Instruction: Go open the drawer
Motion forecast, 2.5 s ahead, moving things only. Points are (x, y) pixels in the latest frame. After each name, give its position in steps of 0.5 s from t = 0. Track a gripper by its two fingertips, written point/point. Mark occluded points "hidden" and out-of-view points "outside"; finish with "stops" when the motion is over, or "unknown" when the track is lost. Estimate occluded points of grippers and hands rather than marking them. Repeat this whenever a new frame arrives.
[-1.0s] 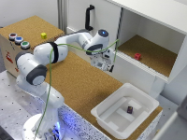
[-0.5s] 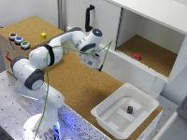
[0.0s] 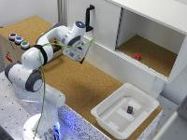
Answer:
gripper: (77, 56)/(67, 51) (66, 51)/(56, 47) (60, 52)/(51, 47) (59, 53)/(50, 48) stops

